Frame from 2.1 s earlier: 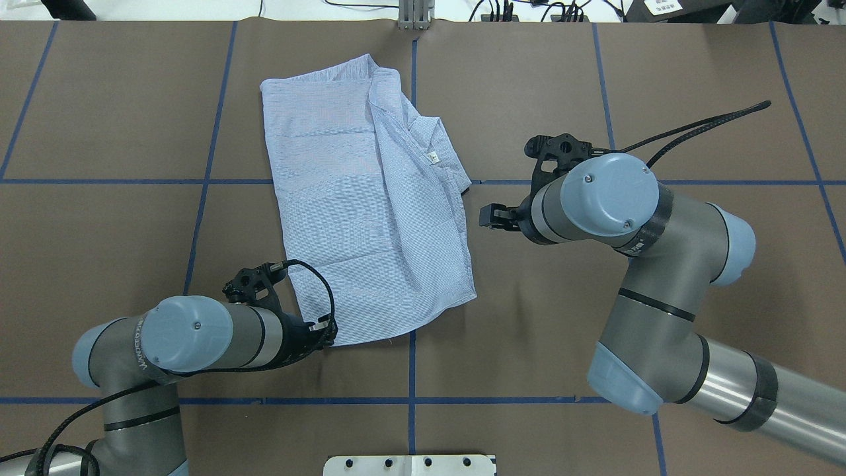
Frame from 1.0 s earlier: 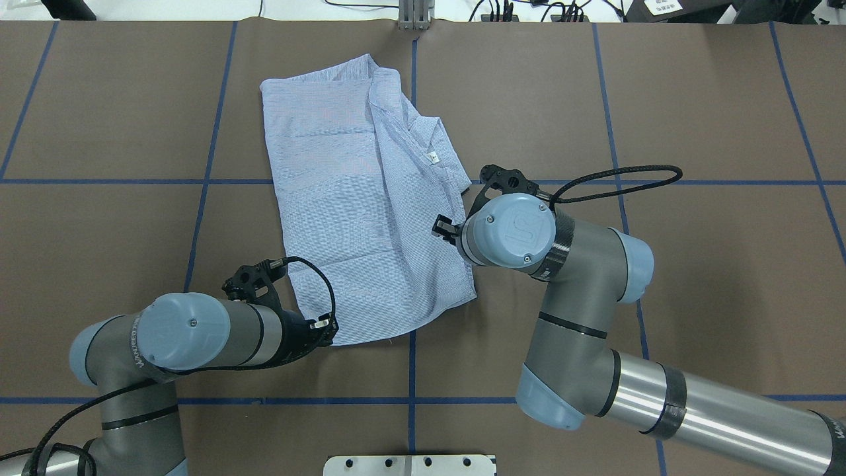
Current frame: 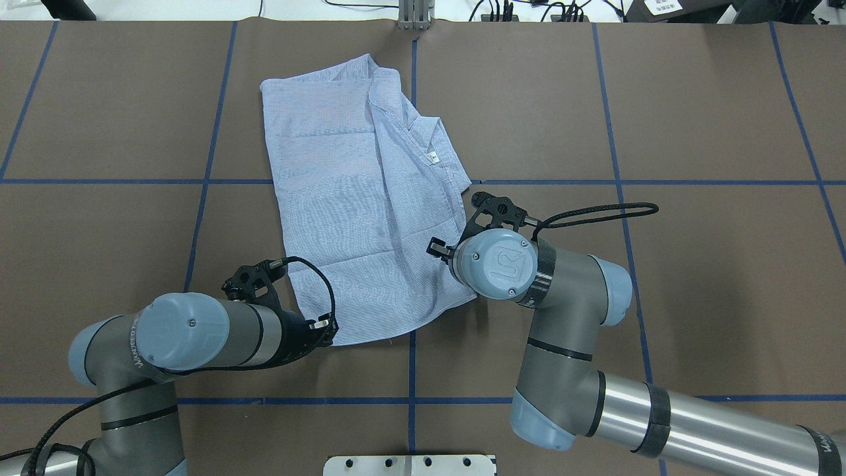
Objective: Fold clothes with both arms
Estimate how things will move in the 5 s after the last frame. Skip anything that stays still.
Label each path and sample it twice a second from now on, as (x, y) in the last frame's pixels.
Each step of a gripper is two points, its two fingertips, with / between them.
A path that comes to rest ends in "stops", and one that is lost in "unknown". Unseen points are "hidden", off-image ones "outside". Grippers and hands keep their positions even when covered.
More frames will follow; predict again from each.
light blue striped shirt: (368, 202) (368, 202) (368, 202) (368, 202) (368, 202) (368, 203) (368, 204) (394, 239) (415, 262) (409, 227) (411, 216)
robot's left gripper: (329, 339)/(329, 339) (329, 339)/(330, 339) (329, 339)/(330, 338) (330, 339)/(330, 339) (329, 338)/(330, 337) (329, 337)/(330, 337) (336, 338)/(336, 338) (353, 354)/(353, 353) (346, 321)/(346, 321) (337, 248)/(337, 247) (338, 192)/(339, 192)
robot's right gripper: (446, 255)/(474, 268) (449, 257)/(472, 267) (453, 258)/(476, 267) (451, 257)/(474, 267) (447, 256)/(465, 264) (449, 260)/(450, 260) (453, 260)/(454, 261) (474, 305)/(475, 306) (497, 316)/(498, 316) (500, 264)/(501, 264) (487, 201)/(488, 202)

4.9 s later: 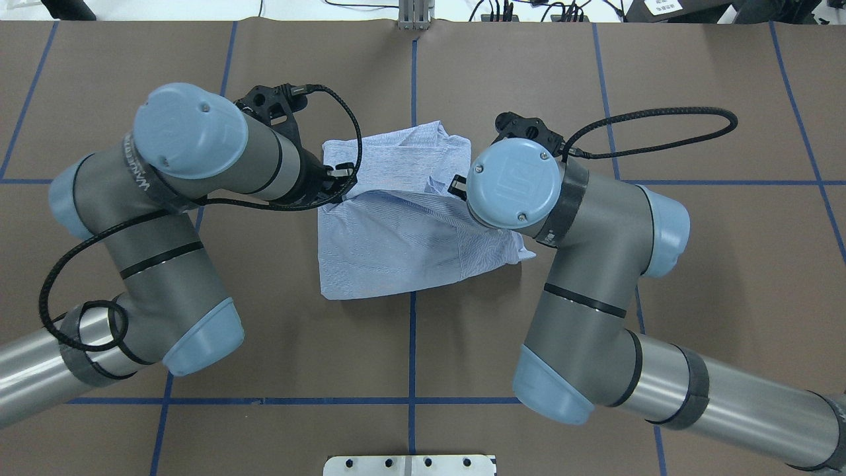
light blue striped shirt: (411, 218) (408, 205) (409, 197) stops
robot's left gripper: (337, 198)/(338, 198) (330, 178)/(330, 177) (329, 177)/(330, 177) (321, 160)/(327, 159) (276, 137)/(316, 135) (220, 139)/(269, 144) (85, 88)/(139, 113) outside outside outside outside
robot's right gripper: (487, 209)/(488, 210) (472, 172)/(474, 172) (465, 146)/(466, 146) (457, 132)/(478, 137) (434, 107)/(482, 119) (461, 118)/(514, 124) (619, 119)/(676, 112) (819, 148)/outside outside outside outside

